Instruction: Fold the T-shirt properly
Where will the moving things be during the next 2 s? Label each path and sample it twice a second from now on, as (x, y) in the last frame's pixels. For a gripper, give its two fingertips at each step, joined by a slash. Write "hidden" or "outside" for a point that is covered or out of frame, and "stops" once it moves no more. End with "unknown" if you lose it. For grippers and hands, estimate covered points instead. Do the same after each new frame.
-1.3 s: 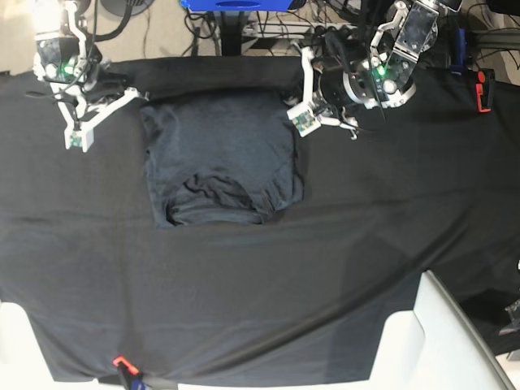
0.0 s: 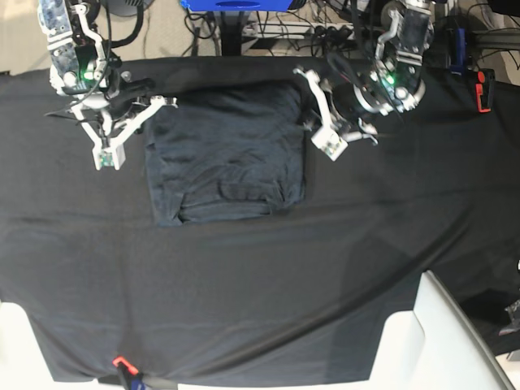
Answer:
robot's left gripper: (302, 127)/(301, 127) (351, 143)/(350, 143) (362, 6)/(362, 6) outside outside
robot's right gripper: (140, 135)/(139, 135) (142, 139)/(142, 139) (64, 80)/(63, 80) outside outside

